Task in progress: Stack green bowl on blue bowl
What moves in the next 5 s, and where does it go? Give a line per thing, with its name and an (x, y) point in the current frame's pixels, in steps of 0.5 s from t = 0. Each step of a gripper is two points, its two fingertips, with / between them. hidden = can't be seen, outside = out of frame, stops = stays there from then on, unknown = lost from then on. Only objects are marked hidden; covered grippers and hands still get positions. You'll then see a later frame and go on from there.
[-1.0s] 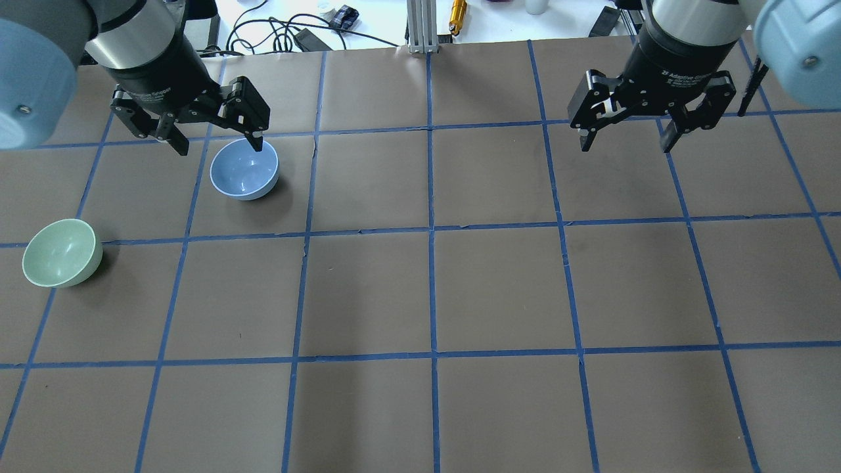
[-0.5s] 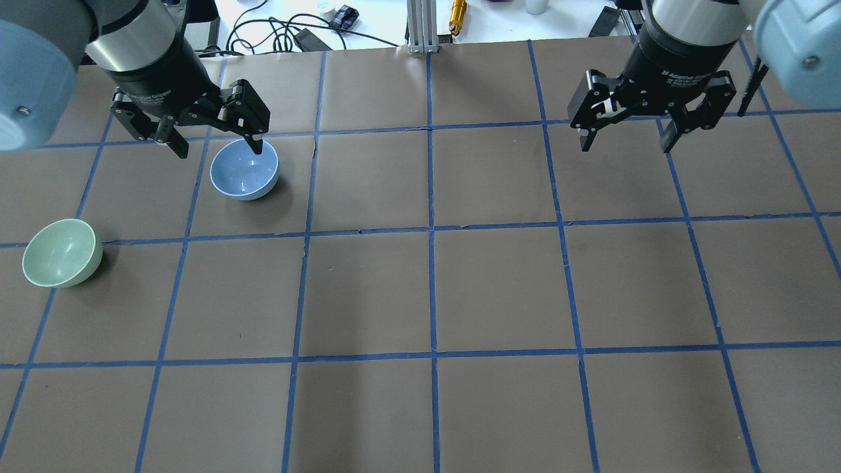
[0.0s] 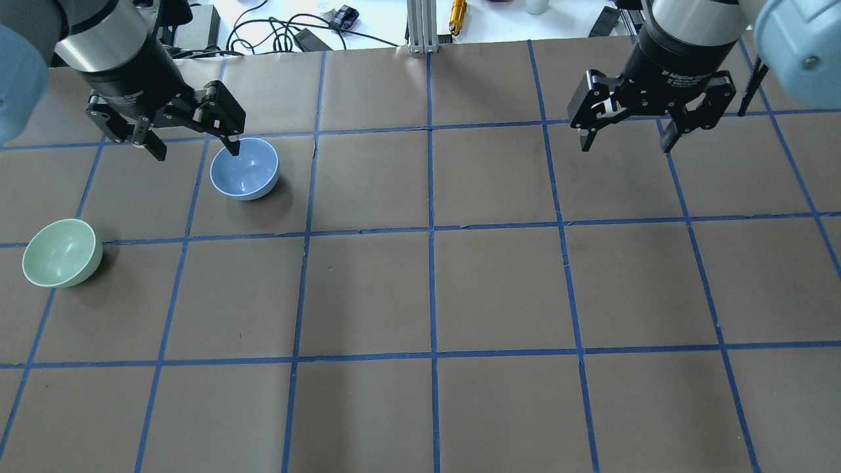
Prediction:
green bowl: (62, 254) (62, 254) (62, 254) (62, 254) (62, 254) (62, 254) (63, 254) (58, 243) (67, 212) (123, 176) (209, 143)
robot's left gripper: (176, 155)/(243, 150) (117, 161)/(180, 158) (39, 187)/(94, 188) outside/(26, 220) outside/(25, 239) (4, 245)/(45, 250) (27, 251)/(48, 254) (39, 246)/(41, 246) (43, 198)/(45, 199) (130, 157)/(132, 157) (182, 147)/(184, 147)

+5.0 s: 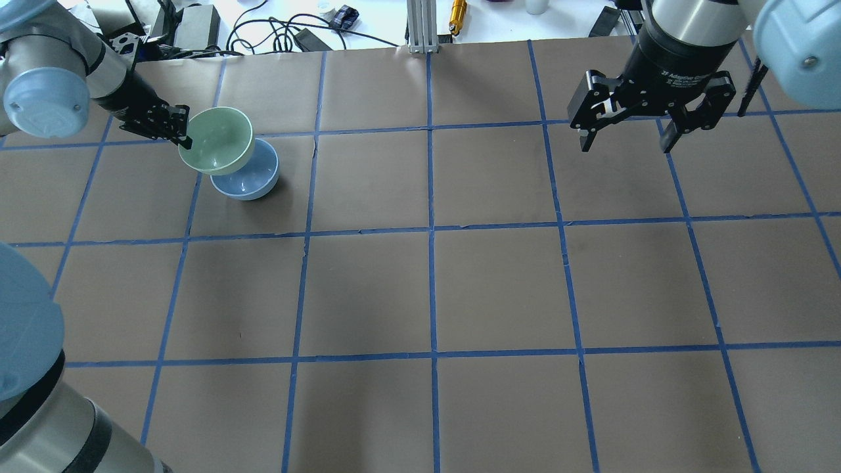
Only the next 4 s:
green bowl: (217, 141) (226, 148) (233, 155) (239, 163) stops
robot's left gripper: (185, 146)/(187, 146) (198, 151)/(200, 151) (202, 160)/(206, 159) (191, 155)/(212, 152) (191, 129)/(238, 124) (217, 123)/(277, 117) (201, 141)/(267, 134) stops

